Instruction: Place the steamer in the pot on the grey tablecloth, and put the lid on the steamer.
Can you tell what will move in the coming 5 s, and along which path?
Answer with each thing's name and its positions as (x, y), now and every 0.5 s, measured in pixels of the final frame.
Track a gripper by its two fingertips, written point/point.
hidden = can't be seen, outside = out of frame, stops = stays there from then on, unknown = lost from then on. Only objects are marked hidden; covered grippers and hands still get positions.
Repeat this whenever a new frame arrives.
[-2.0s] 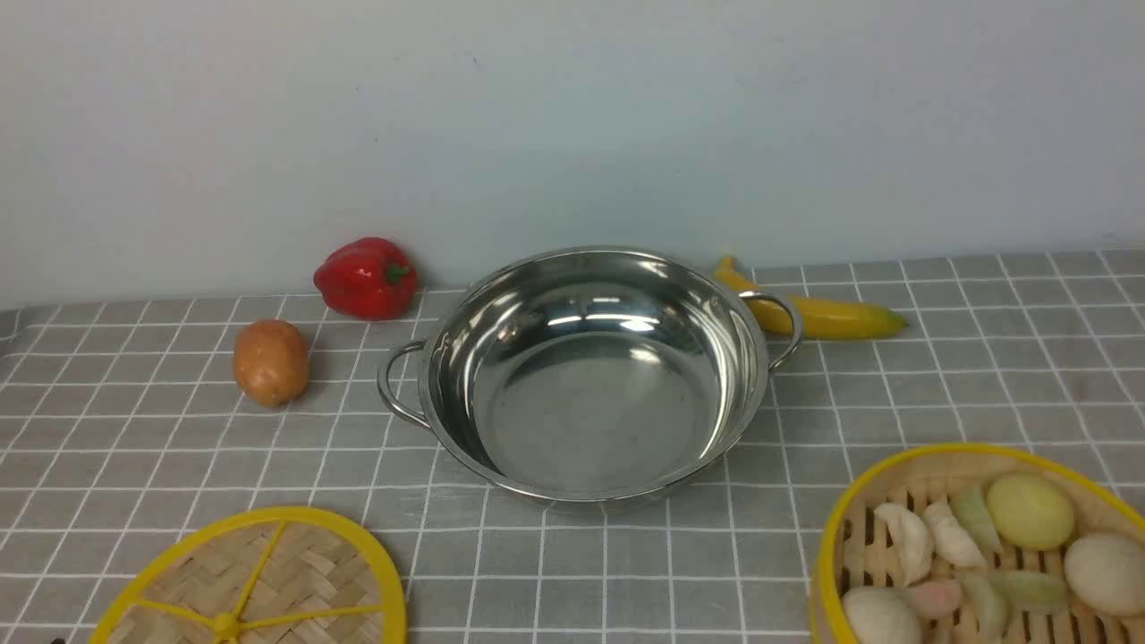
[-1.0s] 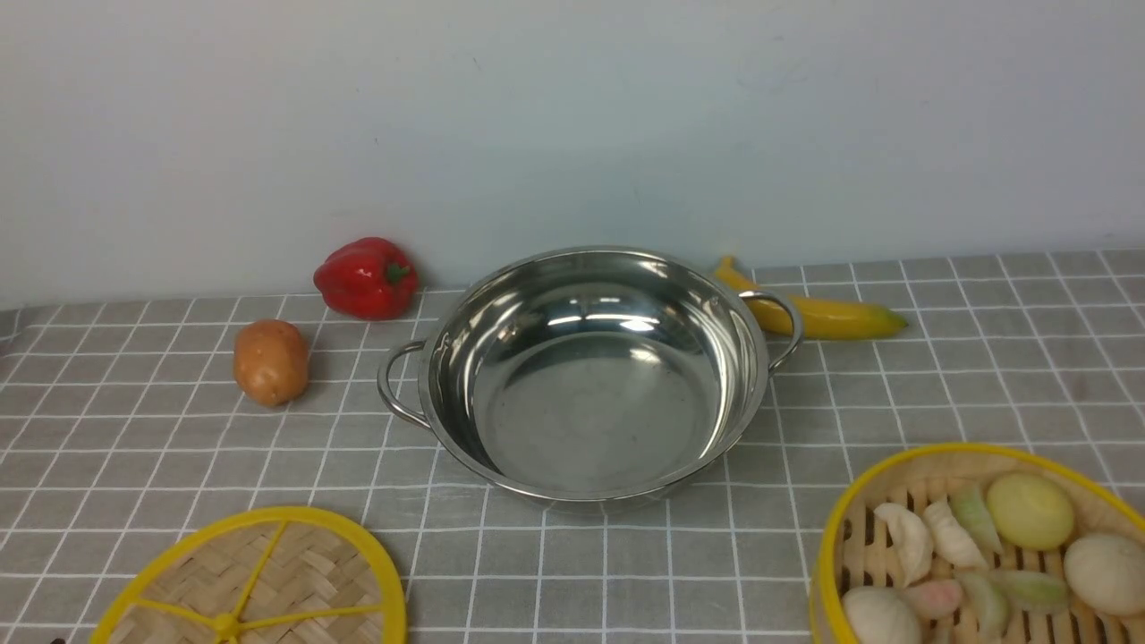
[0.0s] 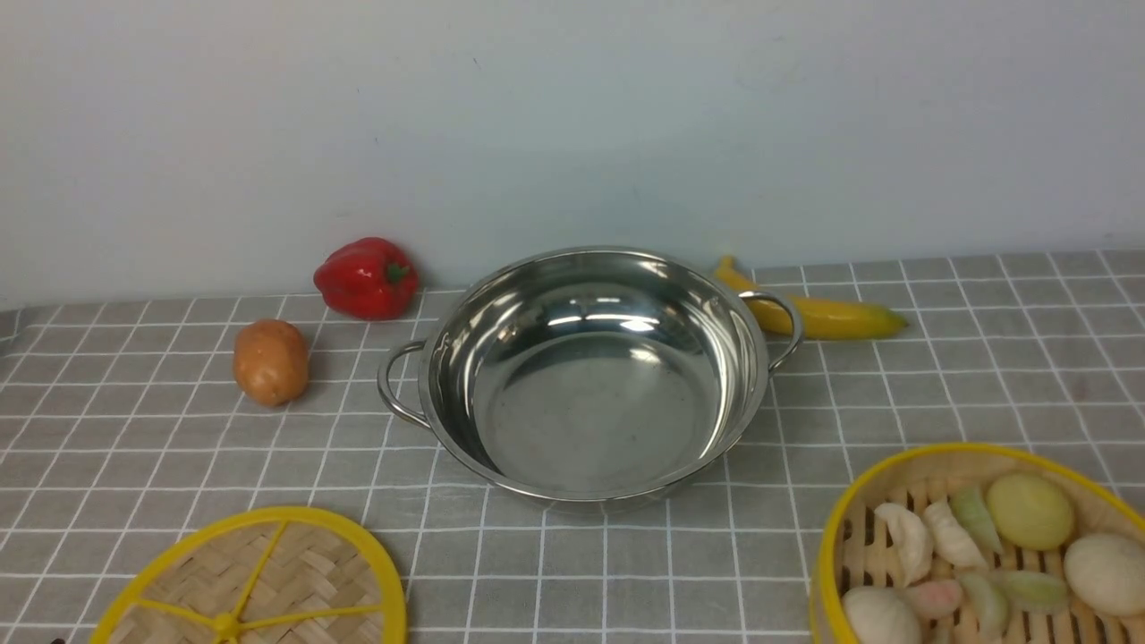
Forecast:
yellow-rimmed bamboo steamer with food: (998, 580) (998, 580) (998, 580) (998, 580) (998, 580) (1001, 580) (1010, 578) (962, 518) (821, 372) (675, 269) (610, 319)
robot's right gripper: outside outside outside outside outside outside outside outside (868, 435)/(874, 423) (637, 364)/(641, 352) (604, 431)/(605, 420)

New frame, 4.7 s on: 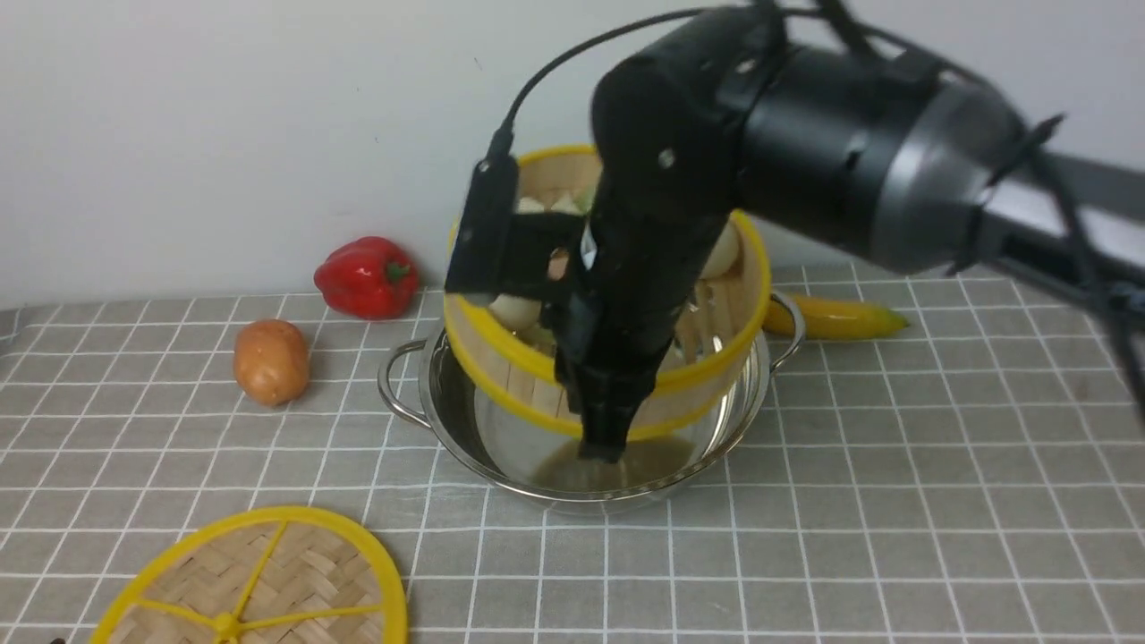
yellow-rimmed bamboo steamer with food: (608, 295) (611, 335) (607, 363) (601, 374) stops
robot's right gripper: (588, 399)/(591, 387) (604, 448)/(605, 437) (596, 467)/(597, 456) (592, 476)/(593, 464) (595, 446)/(597, 393) (643, 215)/(644, 213) (640, 88)/(642, 87) (935, 137)/(949, 132) outside outside outside

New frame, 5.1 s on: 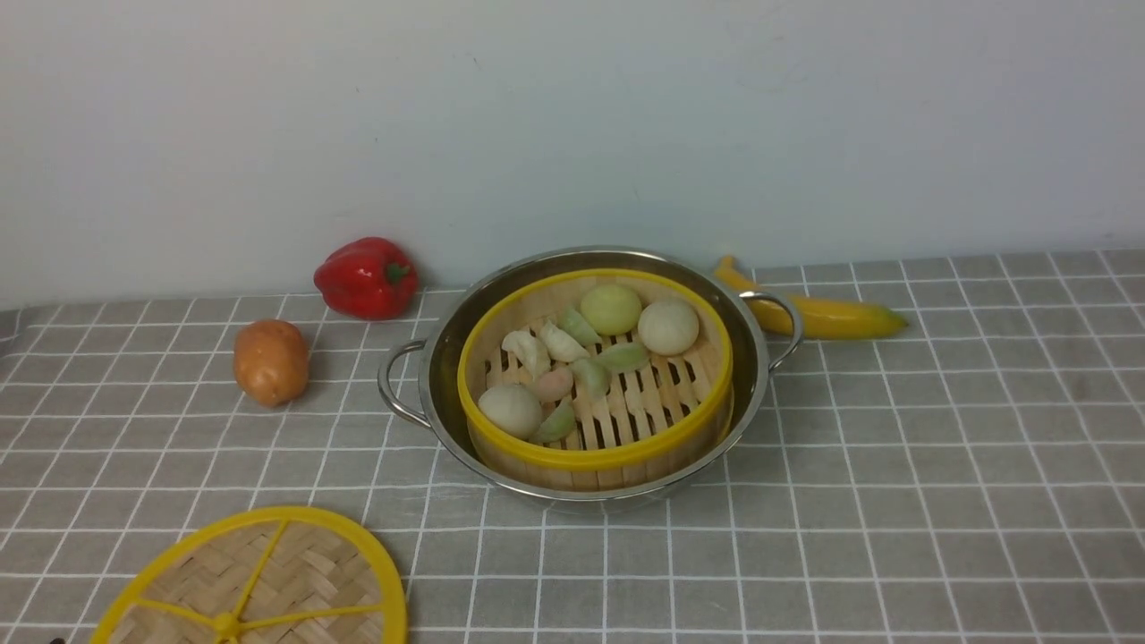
robot's left gripper: outside outside outside outside (67, 641)/outside outside (48, 542)/(100, 557) (176, 593)/(214, 599) (180, 602)/(218, 604) (203, 617)/(239, 617) (225, 625)/(242, 625)

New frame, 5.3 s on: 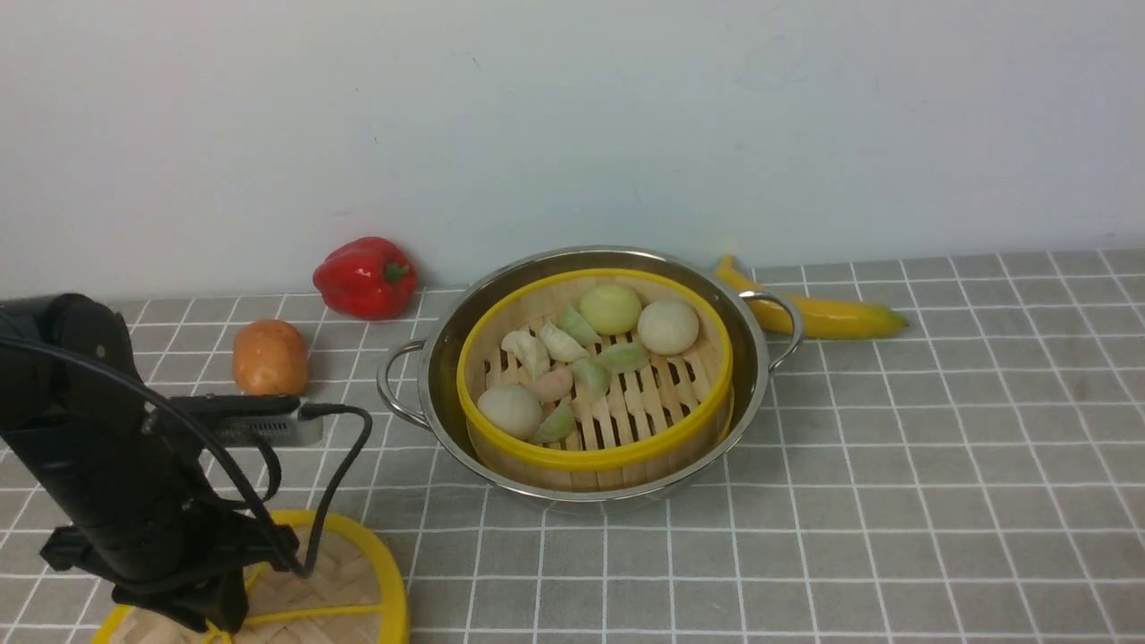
yellow-rimmed woven bamboo lid: (241, 635) (286, 349) (510, 293) (566, 319) (571, 318) (575, 321) (585, 322) (583, 336) stops
robot's left gripper: (218, 626)/(236, 626) (246, 309)/(263, 314) (477, 245)/(489, 255) (554, 271)/(564, 283) (553, 285)/(562, 297) (555, 281)/(564, 294) (570, 281)/(578, 293) (569, 298)/(577, 310) (575, 287)/(583, 299) (575, 287)/(583, 299) (580, 273)/(595, 293)

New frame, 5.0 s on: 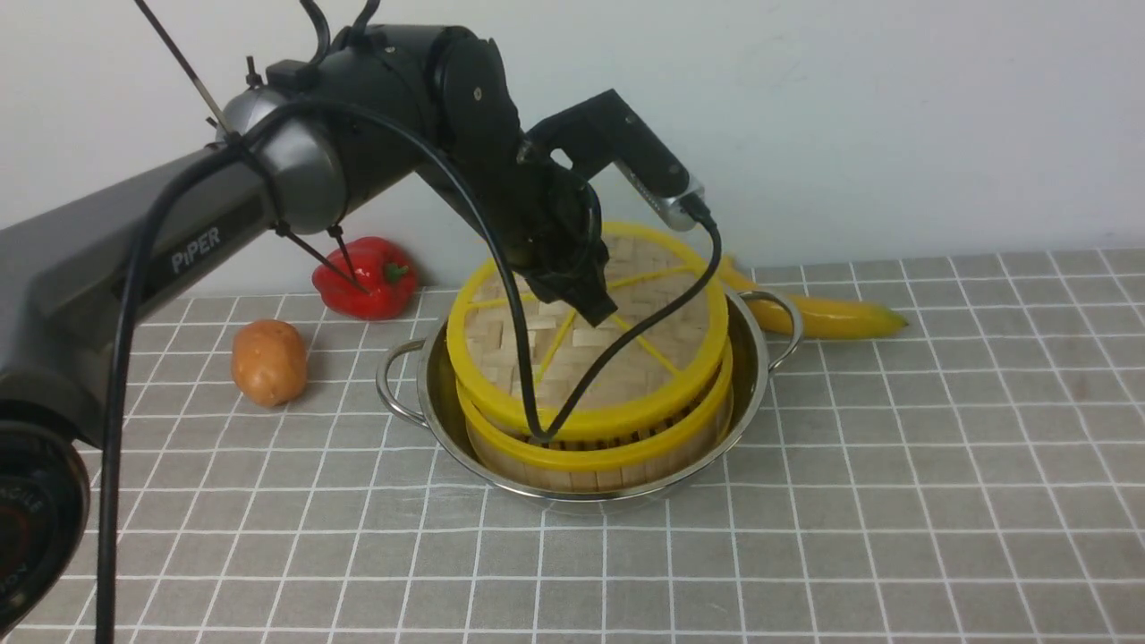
yellow-rimmed woven bamboo lid: (587, 333) (581, 340) (581, 340) (581, 341) (582, 347) (586, 353) (591, 359) stops
robot's left gripper: (580, 273)/(595, 293) (584, 249)/(610, 282) (588, 267)/(616, 296) (581, 268)/(609, 291) (576, 290)/(598, 304) (583, 295)/(595, 303) (592, 296)/(604, 303) (593, 293)/(606, 300) (597, 303)/(609, 310) (589, 301)/(618, 316) (559, 153)/(625, 183)

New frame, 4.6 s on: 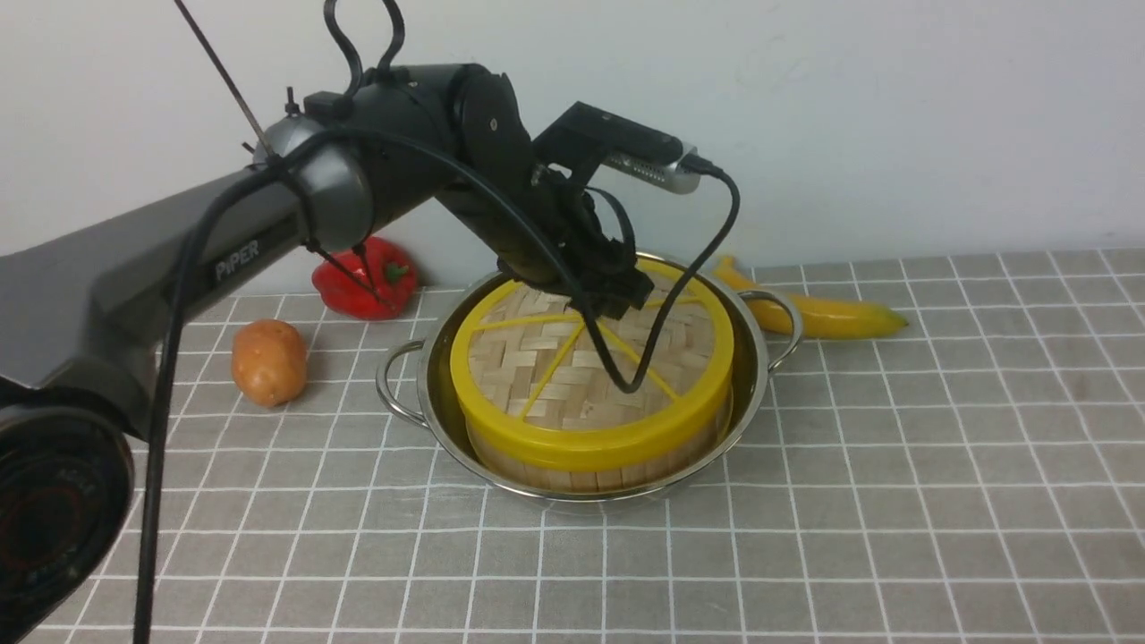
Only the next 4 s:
robot's left gripper: (581, 284)/(625, 306) (557, 143)/(624, 173) (485, 133)/(556, 163) (92, 329)/(194, 338) outside/(99, 637) outside stops

